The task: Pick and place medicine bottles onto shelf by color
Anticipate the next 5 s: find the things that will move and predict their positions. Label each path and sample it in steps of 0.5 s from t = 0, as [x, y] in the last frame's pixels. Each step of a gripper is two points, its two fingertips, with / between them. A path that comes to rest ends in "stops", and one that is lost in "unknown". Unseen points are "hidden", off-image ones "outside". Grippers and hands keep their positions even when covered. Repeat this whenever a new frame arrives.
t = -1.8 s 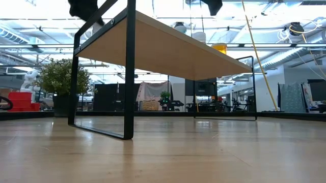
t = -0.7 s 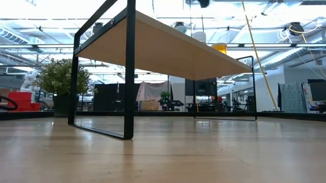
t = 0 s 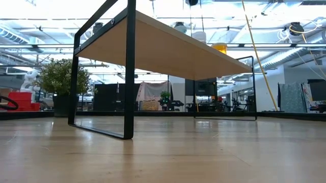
white bottle with blue label: hidden [155, 0] hidden hidden hidden hidden hidden hidden hidden [171, 4] [163, 10]
robot's left gripper: outside outside outside outside outside outside outside outside outside outside [164, 10]/[175, 2]

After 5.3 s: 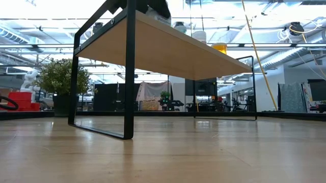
robot's left gripper: [161, 21]/[171, 15] [164, 29]/[175, 24] [164, 28]/[174, 21] [160, 30]/[175, 21] outside outside outside outside outside outside outside
robot's right gripper: outside outside outside outside outside outside outside outside outside outside/[320, 46] outside/[322, 60]

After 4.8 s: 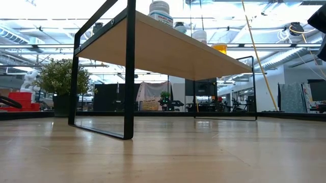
amber pill bottle: hidden hidden hidden hidden [292, 25] [232, 0] hidden hidden hidden hidden hidden
robot's right gripper: outside/[321, 47] outside/[321, 75] outside outside/[323, 70] outside outside outside outside outside outside outside

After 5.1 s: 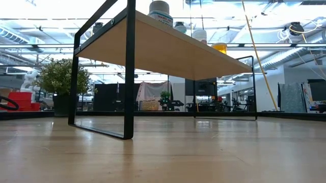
amber pill bottle: hidden hidden hidden hidden hidden hidden hidden [111, 18] [111, 25] hidden hidden
robot's left gripper: outside outside outside outside outside outside outside [116, 16]/[119, 12] [122, 27]/[124, 23] [120, 36]/[123, 33] [120, 39]/[123, 36]

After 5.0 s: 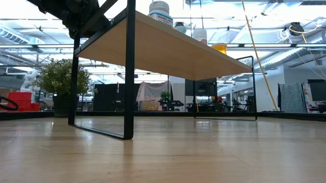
robot's left gripper: [120, 39]/[123, 36] [119, 40]/[124, 34] [112, 17]/[114, 5] outside outside outside outside outside outside outside outside

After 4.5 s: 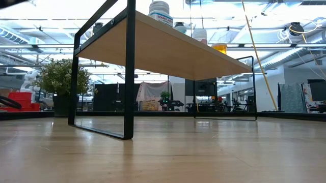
amber pill bottle: hidden hidden hidden hidden [122, 0] [124, 3] [123, 10] [123, 13] stops
robot's left gripper: outside outside outside outside outside [128, 2]/outside [131, 15]/[129, 9] [129, 21]/[127, 16] [130, 21]/[126, 12] outside outside

